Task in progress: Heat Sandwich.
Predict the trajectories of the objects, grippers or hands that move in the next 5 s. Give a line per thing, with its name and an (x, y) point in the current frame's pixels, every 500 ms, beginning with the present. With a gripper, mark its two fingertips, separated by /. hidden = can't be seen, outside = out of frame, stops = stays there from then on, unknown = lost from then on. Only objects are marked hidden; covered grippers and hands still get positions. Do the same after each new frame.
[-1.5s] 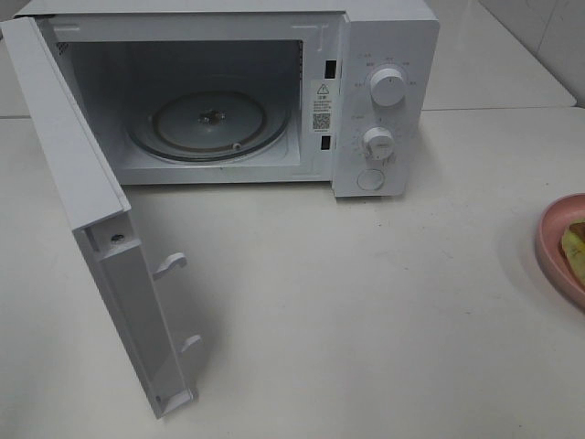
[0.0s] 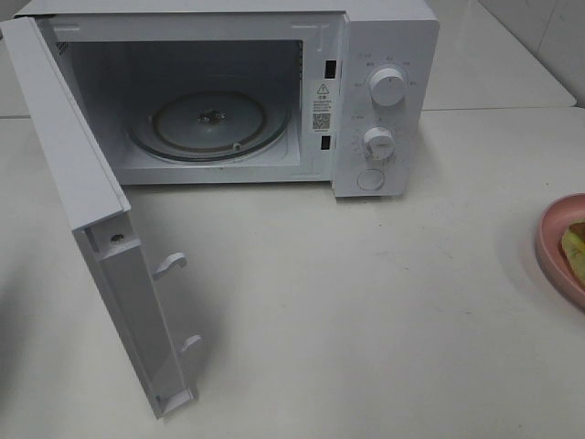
white microwave door: (99, 216) (99, 216) (134, 184) (187, 133) (187, 124) (188, 115) (188, 108) stops
black robot gripper: outside (27, 190)/(5, 140) (80, 180)/(63, 129) (158, 162)/(137, 113) (229, 152)/(195, 110) (283, 139)/(244, 102) (314, 134)/(274, 100) (326, 134)/(285, 102) (321, 135)/(283, 107) (311, 164)/(286, 137) (306, 244)/(298, 210)

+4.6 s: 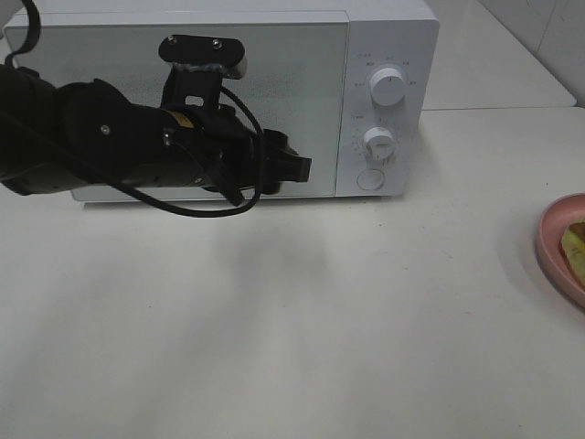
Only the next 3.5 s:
black robot gripper: (309, 169)/(286, 143) (283, 255)/(275, 216) (165, 288)/(156, 226) (63, 240)/(45, 170) outside outside outside outside

